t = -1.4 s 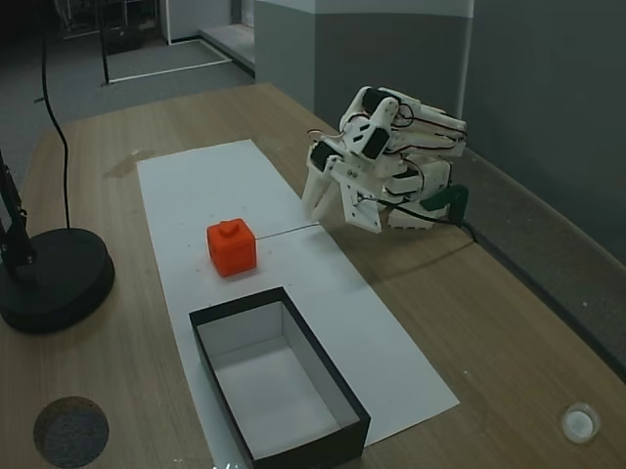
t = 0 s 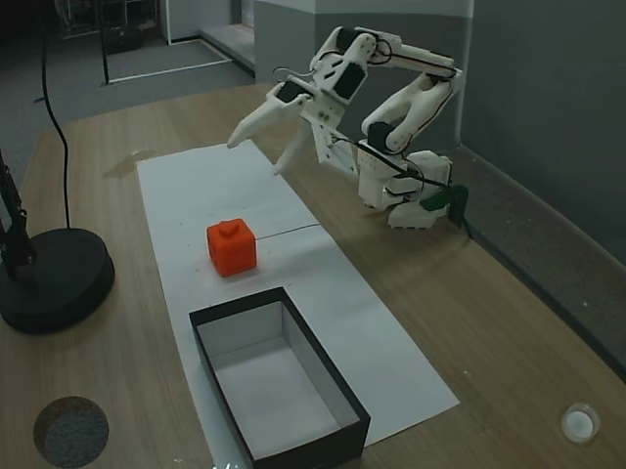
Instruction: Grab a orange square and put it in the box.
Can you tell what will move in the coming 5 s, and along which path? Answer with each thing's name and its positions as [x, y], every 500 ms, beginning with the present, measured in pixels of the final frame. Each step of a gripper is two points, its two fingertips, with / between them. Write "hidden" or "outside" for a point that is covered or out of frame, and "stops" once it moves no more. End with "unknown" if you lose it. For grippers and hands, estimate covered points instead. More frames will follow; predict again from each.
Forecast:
orange cube: [232, 248] [232, 248] [236, 245] [242, 241] [296, 176] [303, 269] [300, 346] [280, 422] [283, 426] stops
white robot gripper: [229, 146]/[275, 174] [213, 222]/[262, 221] [215, 243]/[257, 235] [221, 250]/[254, 239] [283, 179]/[309, 169] [290, 279]/[314, 259] [280, 330]/[307, 305] [239, 231]/[261, 223] [251, 10]/[255, 19] [314, 12]/[315, 20] [355, 22]/[354, 29]

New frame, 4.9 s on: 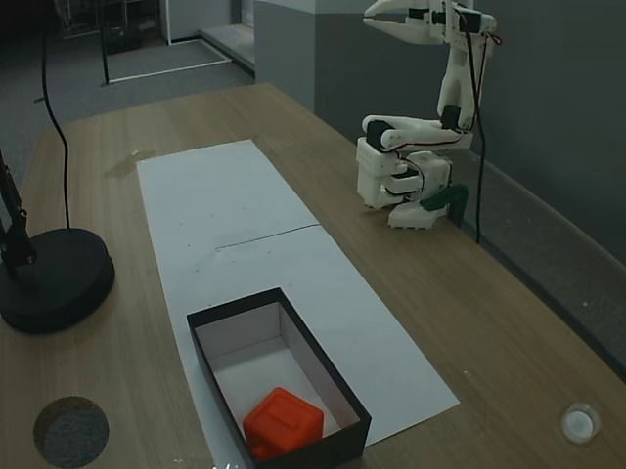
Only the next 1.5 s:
white robot gripper: [365, 14]/[364, 20] [315, 57]/[314, 64] [282, 196]/[287, 202] [305, 212]/[313, 217]

